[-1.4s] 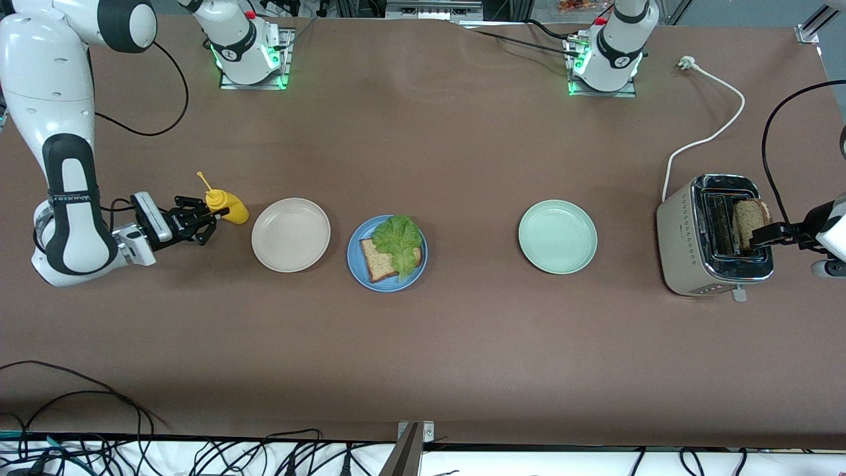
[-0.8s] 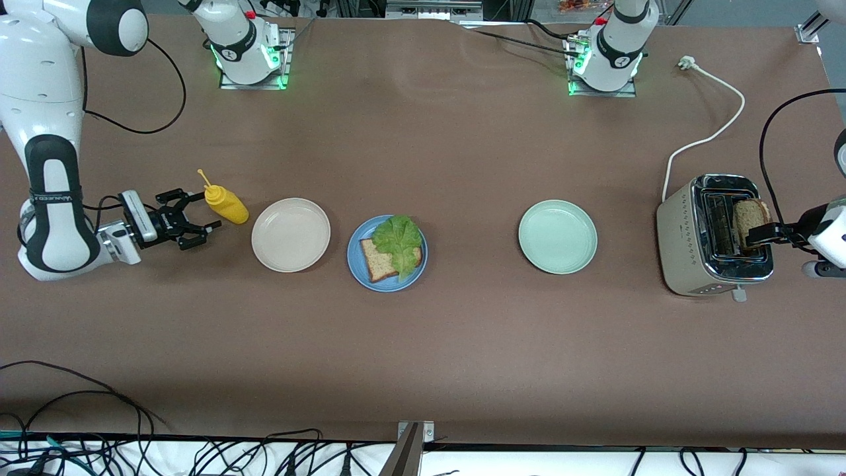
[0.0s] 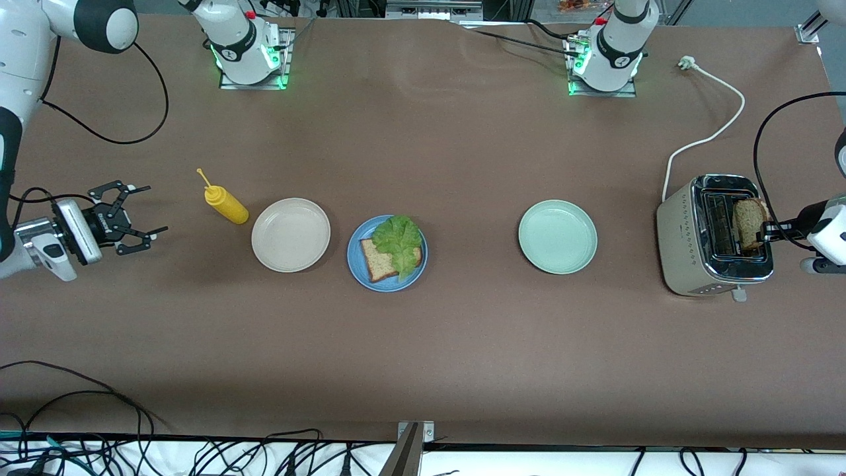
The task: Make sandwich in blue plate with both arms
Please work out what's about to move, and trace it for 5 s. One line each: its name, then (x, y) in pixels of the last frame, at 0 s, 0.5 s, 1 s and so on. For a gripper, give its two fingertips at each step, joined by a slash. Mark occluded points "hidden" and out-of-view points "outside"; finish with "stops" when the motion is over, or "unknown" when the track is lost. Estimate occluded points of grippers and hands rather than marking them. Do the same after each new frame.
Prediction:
slice of toast bread: (749, 225) (750, 225) (765, 229) (750, 220) (664, 212) (561, 213) (481, 233) (426, 244) (406, 246) (387, 248) (383, 249)
robot's left gripper: (758, 237)/(768, 237) (763, 237)/(768, 237) (790, 235)/(794, 235) (782, 225)/(786, 226) (693, 220)/(696, 220) (585, 228)/(588, 227) (506, 246)/(508, 245) (435, 255)/(437, 254) (410, 260)/(412, 259) (403, 254)/(405, 253) (407, 252)/(411, 251)
robot's right gripper: (167, 226)/(152, 189) (149, 221)/(140, 186) (126, 210)/(137, 182) (119, 189)/(152, 175) (136, 185)/(179, 186) (77, 157)/(121, 162) (71, 151)/(117, 155) (62, 152)/(113, 156) (36, 151)/(88, 157) (38, 158)/(90, 164) (43, 178)/(93, 184)

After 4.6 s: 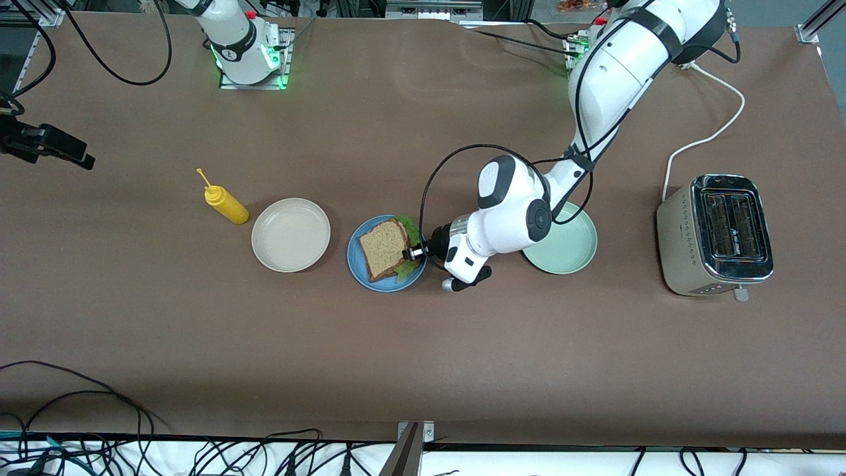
robot's left gripper: (404, 253)/(406, 253) (406, 252)/(412, 250) (399, 256)/(425, 251) (411, 252)/(445, 249) (485, 226)/(530, 223) (595, 194)/(647, 194) (667, 171)/(721, 175) (672, 152)/(725, 158) (681, 147)/(733, 155) stops
robot's right gripper: (38, 159)/(90, 165) (44, 179)/(95, 185) (44, 178)/(94, 185) (43, 178)/(94, 185) (44, 180)/(95, 186) (41, 189)/(91, 195) stops

